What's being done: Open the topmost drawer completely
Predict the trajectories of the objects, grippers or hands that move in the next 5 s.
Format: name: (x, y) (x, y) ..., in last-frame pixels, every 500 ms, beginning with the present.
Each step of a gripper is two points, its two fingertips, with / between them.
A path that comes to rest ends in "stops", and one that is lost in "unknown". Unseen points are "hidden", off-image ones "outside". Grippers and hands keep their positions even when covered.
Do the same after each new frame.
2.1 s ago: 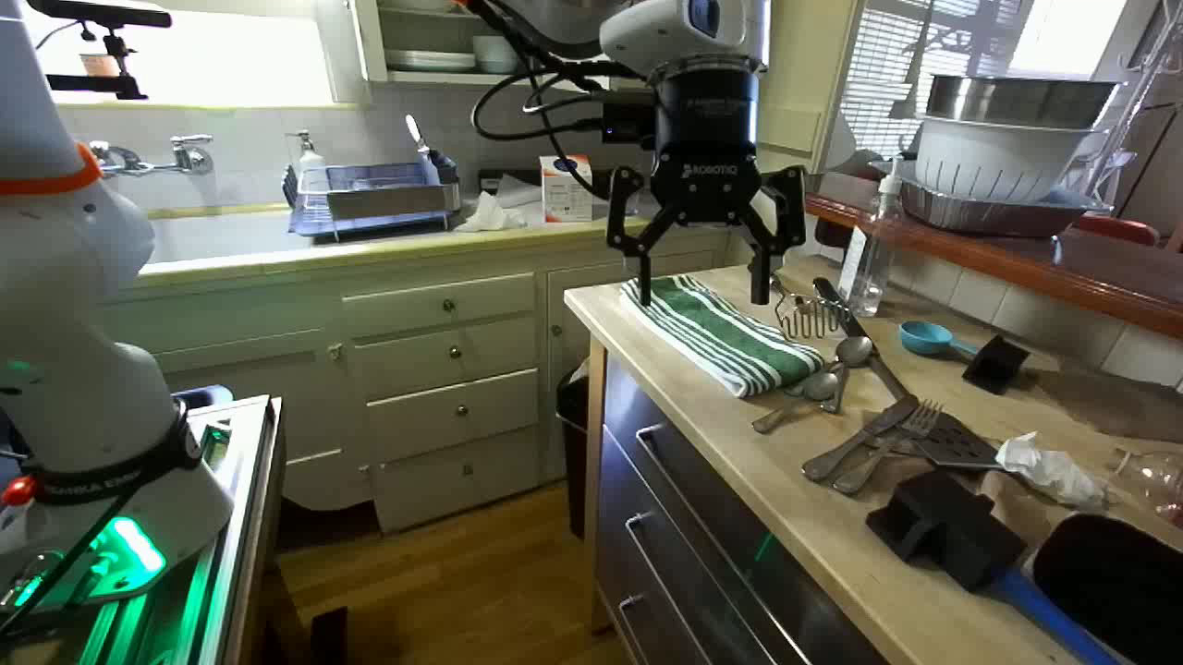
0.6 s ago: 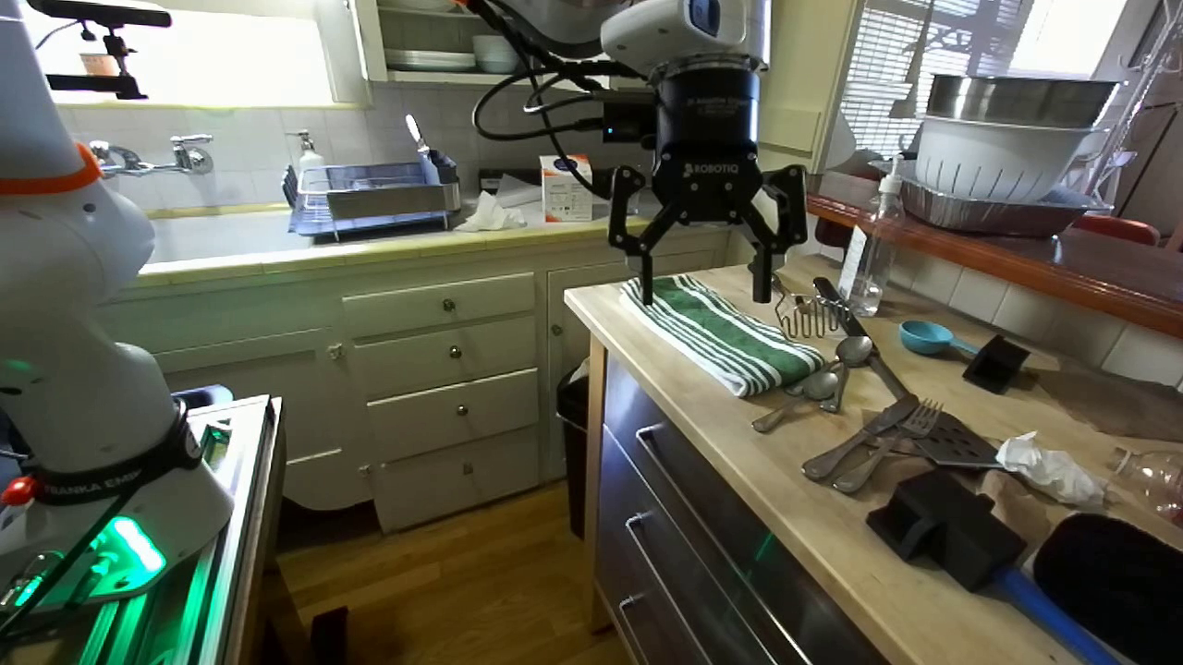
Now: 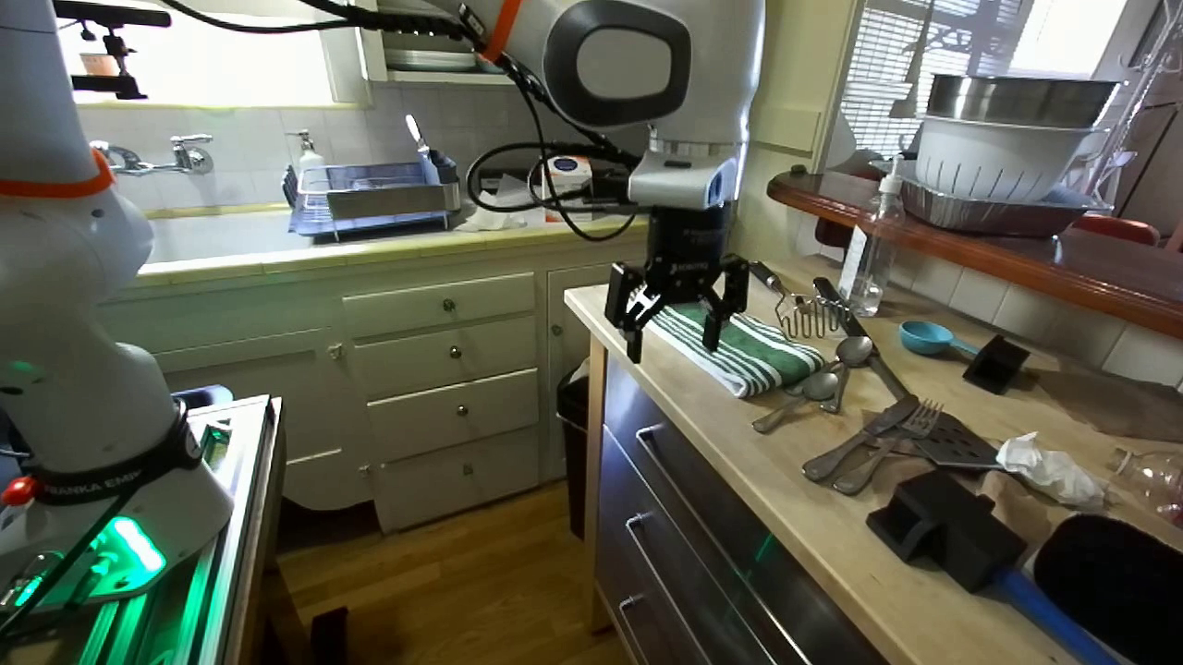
gripper: (635, 363)/(706, 352) (622, 423)/(690, 409) (669, 462)/(738, 428) (603, 525)/(675, 482) (601, 524)/(671, 480) (604, 528)/(669, 486) (624, 550)/(684, 503) (639, 563)/(685, 523) (642, 569)/(688, 526) (654, 563)/(700, 517) (666, 566)/(701, 530)

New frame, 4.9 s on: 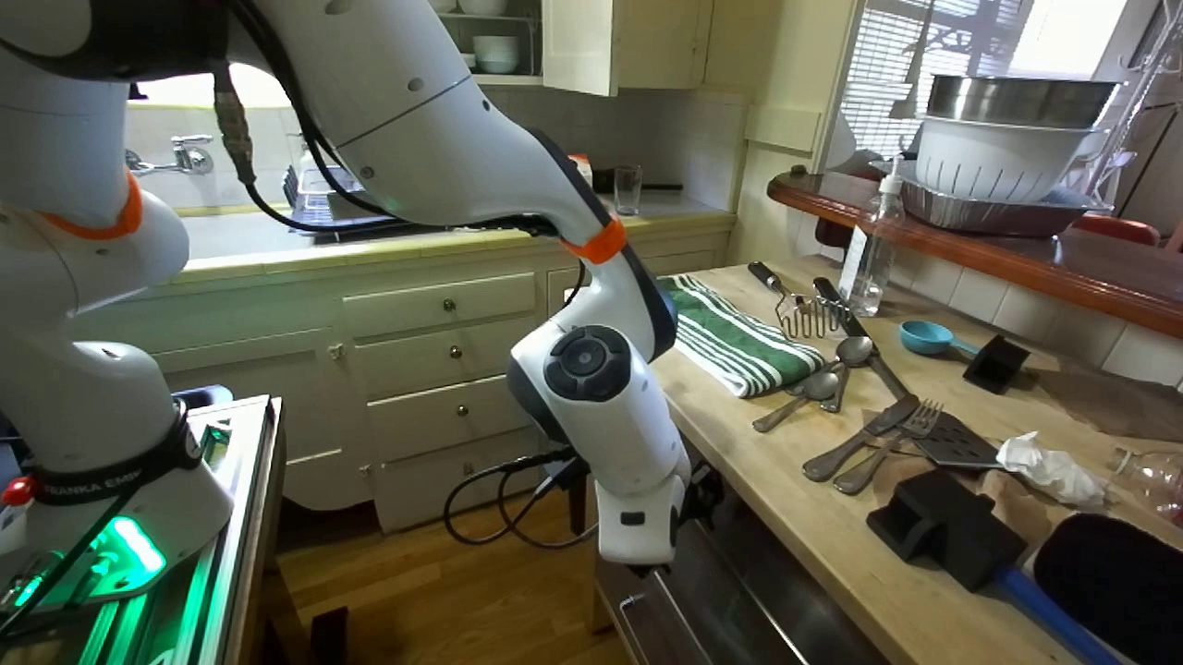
top drawer with steel front: (717, 532) (712, 535) (696, 537) (680, 539) (665, 539) (652, 539) (641, 539) (633, 539) (626, 539) (612, 538) (593, 537)
gripper: (664, 567)/(702, 528) (666, 553)/(682, 539) (589, 579)/(597, 574) (516, 610)/(555, 589) (472, 592)/(557, 539) (500, 498)/(582, 438) (553, 493)/(590, 461) (553, 553)/(554, 552) (510, 579)/(511, 578) (468, 578)/(469, 578) (515, 534)/(516, 534)

